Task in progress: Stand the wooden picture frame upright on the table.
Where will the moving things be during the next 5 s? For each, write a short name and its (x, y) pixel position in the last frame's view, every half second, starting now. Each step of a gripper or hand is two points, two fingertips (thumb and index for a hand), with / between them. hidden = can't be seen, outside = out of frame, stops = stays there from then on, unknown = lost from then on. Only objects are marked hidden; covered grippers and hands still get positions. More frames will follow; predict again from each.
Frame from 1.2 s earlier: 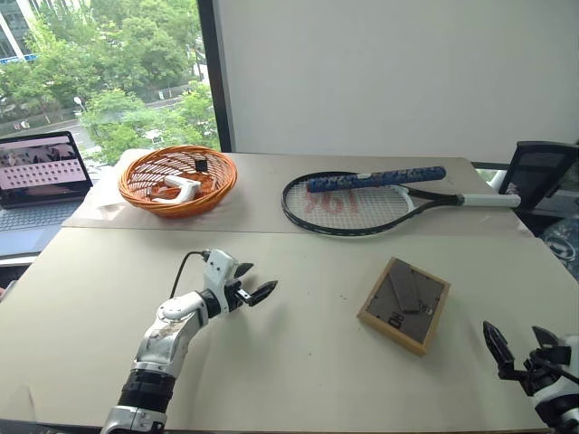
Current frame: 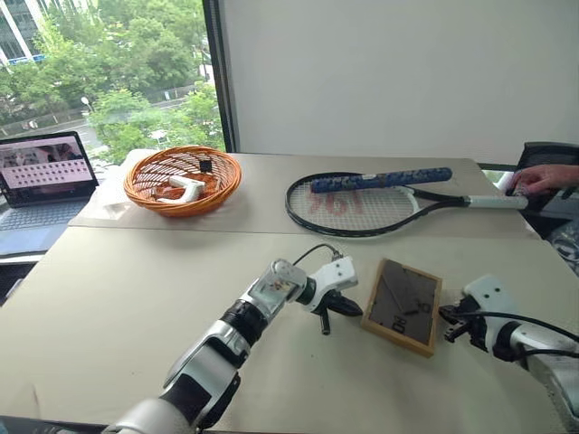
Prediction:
wooden picture frame: (403, 306) (369, 298) (338, 297) (328, 300) (330, 300) (326, 298) (321, 293) (315, 272) (312, 255) (310, 255) (306, 248)
left gripper: (363, 314)/(361, 311) (328, 312)/(326, 310) (299, 312)/(297, 309) (286, 296)/(284, 295) (292, 281)/(289, 283) (316, 292)/(312, 298) (333, 300)/(327, 308) (321, 289)/(318, 292) (315, 277)/(311, 273) (310, 271)/(308, 272) (305, 258)/(306, 265)
right gripper: (439, 311)/(441, 308) (399, 298)/(401, 295) (365, 291)/(367, 288) (367, 286)/(369, 284) (385, 286)/(386, 286) (368, 299)/(369, 301) (354, 308)/(354, 311) (340, 287)/(345, 283) (315, 257)/(330, 237) (336, 255)/(355, 228) (354, 250)/(371, 214)
human hand on the right: (522, 192)/(509, 188) (513, 201)/(502, 193) (513, 201)/(502, 193) outside outside outside outside outside outside outside outside
human hand on the left: outside outside outside outside outside outside (26, 254)/(32, 270) (18, 260)/(31, 268) (16, 260)/(39, 256) outside outside

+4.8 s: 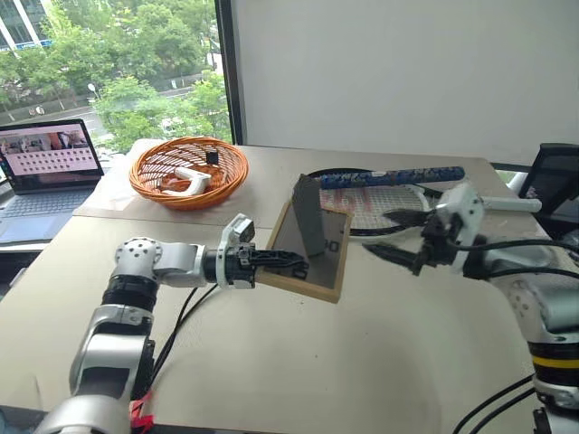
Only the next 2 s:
wooden picture frame: (306, 249) (308, 248) (305, 253) (322, 242) (330, 238)
left gripper: (305, 259)/(306, 267) (306, 255)/(308, 262) (303, 262)/(306, 269) (267, 258)/(262, 253) (250, 255)/(237, 241)
right gripper: (363, 245)/(383, 214) (340, 257)/(355, 213) (333, 252)/(331, 223) (336, 260)/(338, 244) (333, 264)/(339, 258)

